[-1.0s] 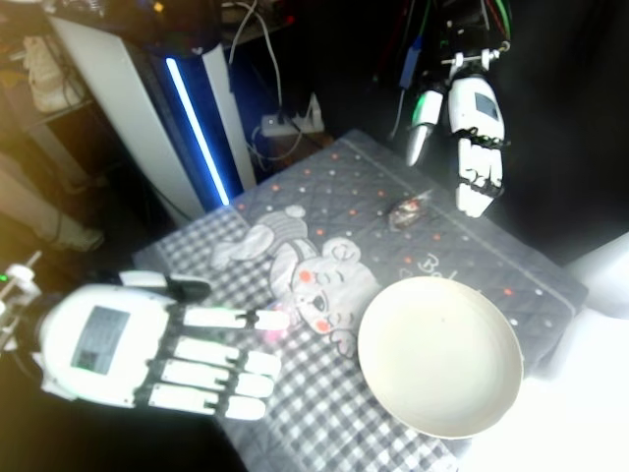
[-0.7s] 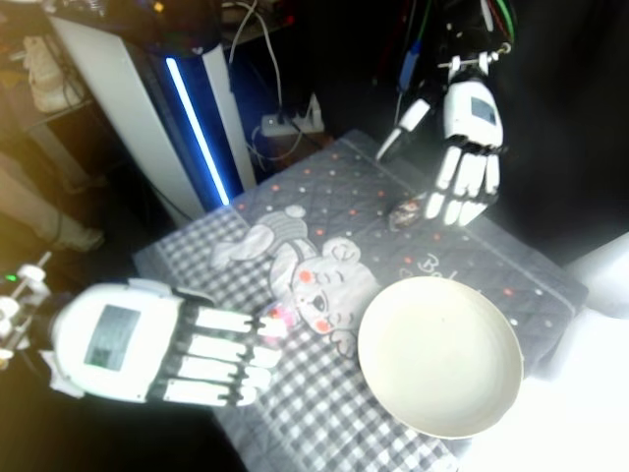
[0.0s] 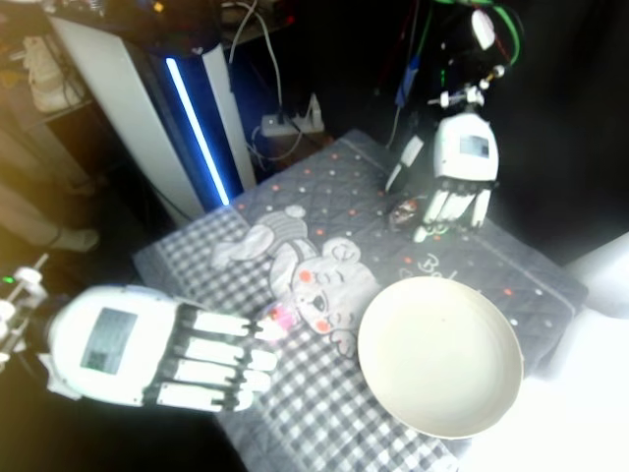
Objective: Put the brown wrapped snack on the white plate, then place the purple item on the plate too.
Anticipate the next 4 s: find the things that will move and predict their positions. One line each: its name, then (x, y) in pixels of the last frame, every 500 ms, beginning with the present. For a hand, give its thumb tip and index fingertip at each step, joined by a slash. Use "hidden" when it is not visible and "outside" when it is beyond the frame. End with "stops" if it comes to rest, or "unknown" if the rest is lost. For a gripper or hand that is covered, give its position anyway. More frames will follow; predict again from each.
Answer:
brown wrapped snack: (408, 211) (417, 209) (441, 287) (437, 348) (437, 348) (437, 348) (437, 348) (437, 348) hidden
left robot hand: (208, 310)/(282, 331) (211, 304)/(281, 329) (218, 309)/(286, 337) (224, 291)/(296, 316) (266, 244)/(349, 255) (281, 313)/(320, 317) (342, 292)/(378, 288) (388, 271)/(440, 266) (374, 247)/(517, 276)
right robot hand: (387, 191)/(418, 240) (406, 202)/(432, 227) (421, 276)/(461, 303) (397, 238)/(492, 310) (383, 154)/(468, 192) (387, 144)/(482, 193) (388, 145)/(483, 194) (387, 145)/(483, 195) (382, 139)/(478, 194)

